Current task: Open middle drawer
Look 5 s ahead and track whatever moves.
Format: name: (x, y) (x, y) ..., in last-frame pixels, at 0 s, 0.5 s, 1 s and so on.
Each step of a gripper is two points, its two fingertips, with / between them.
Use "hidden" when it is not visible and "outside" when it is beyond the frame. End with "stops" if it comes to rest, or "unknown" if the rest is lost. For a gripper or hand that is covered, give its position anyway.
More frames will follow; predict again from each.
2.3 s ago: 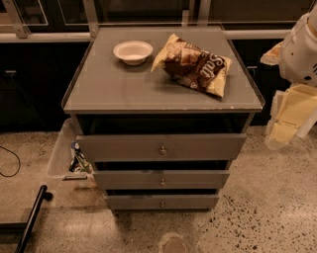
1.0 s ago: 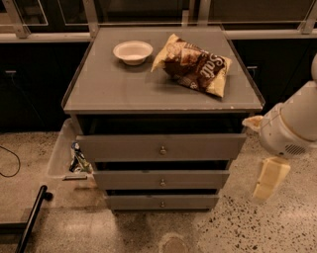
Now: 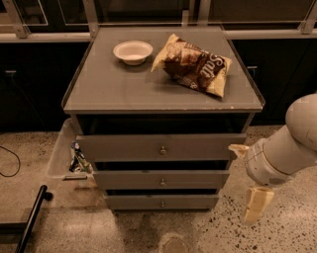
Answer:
robot gripper: (229, 147)/(248, 223) (224, 149)/(242, 215) (219, 153)/(237, 211) (216, 155)/(233, 212) (212, 157)/(230, 212) (209, 160)/(227, 213) (205, 162)/(223, 212) (200, 163)/(217, 211) (195, 164)/(211, 210) (193, 162)/(206, 207) (192, 162)/(205, 207)

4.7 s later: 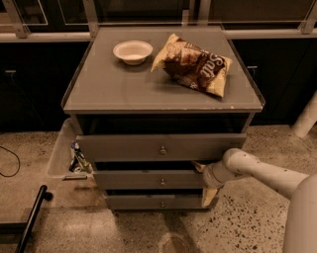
gray drawer with round knob: (161, 176) (161, 176) (161, 176) (161, 178) (161, 179) (161, 180) (161, 182) (161, 183) stops
robot gripper: (192, 162)/(204, 207) (192, 163)/(202, 204) (191, 167)/(195, 195) (191, 169)/(193, 187) (191, 171)/(193, 187) (191, 173)/(193, 189) (192, 176)/(194, 191) (193, 177)/(195, 192) (195, 180)/(197, 196) (194, 179)/(197, 199) (195, 180)/(201, 208)

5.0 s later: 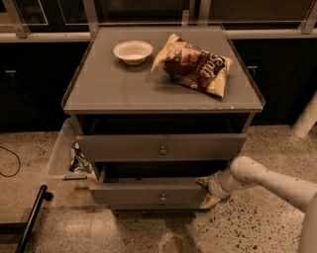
gray drawer with round knob: (161, 185) (161, 187) (161, 188) (161, 188) (161, 189) (162, 190) (162, 192) stops
robot gripper: (195, 180)/(201, 208) (197, 184)/(199, 204) (198, 186)/(199, 203) (198, 187)/(200, 205) (198, 188)/(203, 210) (200, 191)/(205, 213) (203, 195)/(205, 213) (203, 198)/(206, 215) stops

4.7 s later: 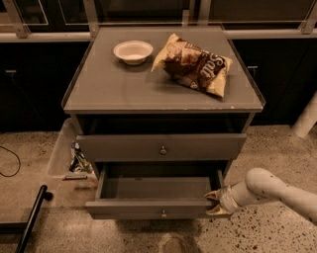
gray drawer with round knob: (162, 193) (162, 195) (162, 195) (162, 195) (162, 194) (162, 198) (162, 202) (162, 204) stops
robot gripper: (204, 196)/(206, 212) (205, 199)/(208, 216) (205, 200)/(209, 217) (205, 199)/(210, 218) (205, 199)/(211, 218) (206, 207)/(212, 225) (208, 214)/(214, 232) (210, 219)/(216, 237) (210, 219)/(217, 239) (210, 218)/(231, 250) (211, 212)/(242, 251)

